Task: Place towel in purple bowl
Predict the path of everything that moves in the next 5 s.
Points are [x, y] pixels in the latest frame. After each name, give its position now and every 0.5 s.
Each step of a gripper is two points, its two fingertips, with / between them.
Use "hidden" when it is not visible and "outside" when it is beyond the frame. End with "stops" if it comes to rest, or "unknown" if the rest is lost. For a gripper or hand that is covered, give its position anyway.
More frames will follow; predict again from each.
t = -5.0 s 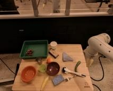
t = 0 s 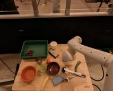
folded blue-gray towel: [67, 57] [67, 58] [67, 58] [67, 59] [68, 59] [68, 59] [68, 60] [68, 60] [68, 61] stops
robot's right gripper: [73, 61]/[67, 52] [72, 60]/[67, 52] [72, 61]/[66, 53] [72, 61]/[66, 53] [72, 61]/[67, 54] [70, 59]/[68, 57] [70, 58]/[69, 58] [71, 57]/[71, 57] [71, 58]/[70, 57] [71, 59]/[70, 58] [71, 60]/[70, 59]

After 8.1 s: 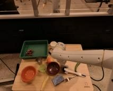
folded blue-gray towel: [63, 66] [62, 66] [62, 66] [61, 65] [60, 65] [57, 64] [56, 64] [55, 65] [54, 66] [54, 66] [54, 67]
robot's right gripper: [64, 66]/[61, 65] [62, 66]/[61, 66] [62, 65]/[60, 65] [60, 64]/[59, 64] [58, 63]/[57, 63] [56, 62]/[54, 62] [54, 64]/[53, 64] [53, 66]/[51, 66] [51, 68]/[50, 68] [53, 69]/[47, 69] [57, 68]/[44, 68]

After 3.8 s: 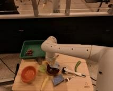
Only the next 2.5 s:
folded blue-gray towel: [55, 65] [54, 66] [54, 67] [54, 68] stops
robot's right gripper: [52, 67]/[51, 67] [51, 68]/[48, 68] [55, 68]/[45, 69] [57, 68]/[44, 68] [57, 68]/[44, 68] [59, 67]/[46, 67]

